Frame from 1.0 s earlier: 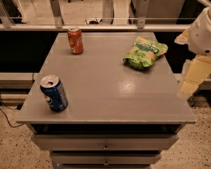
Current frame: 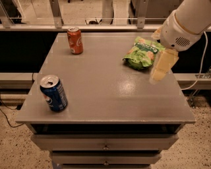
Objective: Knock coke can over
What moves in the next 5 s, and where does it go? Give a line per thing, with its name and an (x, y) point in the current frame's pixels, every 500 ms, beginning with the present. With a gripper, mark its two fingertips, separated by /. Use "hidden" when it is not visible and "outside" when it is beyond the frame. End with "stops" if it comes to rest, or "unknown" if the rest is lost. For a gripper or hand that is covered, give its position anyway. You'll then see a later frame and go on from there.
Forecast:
red coke can: (75, 41) (75, 41) (75, 41) (75, 41) (75, 41) (75, 41) (75, 40) (75, 39) (76, 39) (81, 31) (86, 33)
robot gripper: (153, 82)/(153, 36) (135, 74)/(139, 33) (117, 66)/(126, 29) (100, 59)/(114, 27) (87, 52)/(103, 27) (78, 48)/(93, 28) (72, 45)/(85, 30) (69, 43)/(77, 33) (70, 41)/(73, 36) (74, 34)/(77, 29) (80, 38)/(83, 32)

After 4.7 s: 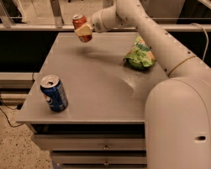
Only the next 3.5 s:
red coke can: (82, 28) (87, 36) (93, 43) (96, 48) (95, 50) (94, 54) (89, 62) (85, 62)
robot gripper: (76, 32)/(79, 27) (83, 40)/(85, 34) (90, 49)/(92, 42) (94, 55)/(96, 47) (93, 58)/(95, 50) (92, 60)/(94, 50) (88, 64)/(92, 49) (92, 66)/(97, 43)

